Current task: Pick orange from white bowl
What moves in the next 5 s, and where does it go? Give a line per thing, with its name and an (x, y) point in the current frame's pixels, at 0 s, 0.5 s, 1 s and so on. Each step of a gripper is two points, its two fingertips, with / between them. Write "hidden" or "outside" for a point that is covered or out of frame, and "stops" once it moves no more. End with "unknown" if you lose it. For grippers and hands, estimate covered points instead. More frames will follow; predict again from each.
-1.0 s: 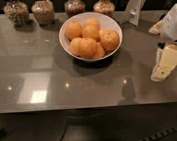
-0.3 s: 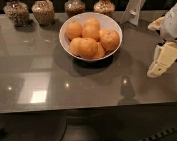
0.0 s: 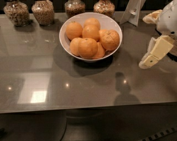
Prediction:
robot gripper with cream fingers: (141, 66)/(144, 20) (129, 56)/(137, 13) (121, 50)/(133, 10) (118, 50)/(133, 11) (113, 47)/(128, 17) (112, 43)/(122, 24) (110, 45)/(121, 26) (109, 45)/(119, 29) (106, 47)/(116, 30) (104, 48)/(113, 31) (103, 47)/(112, 31)

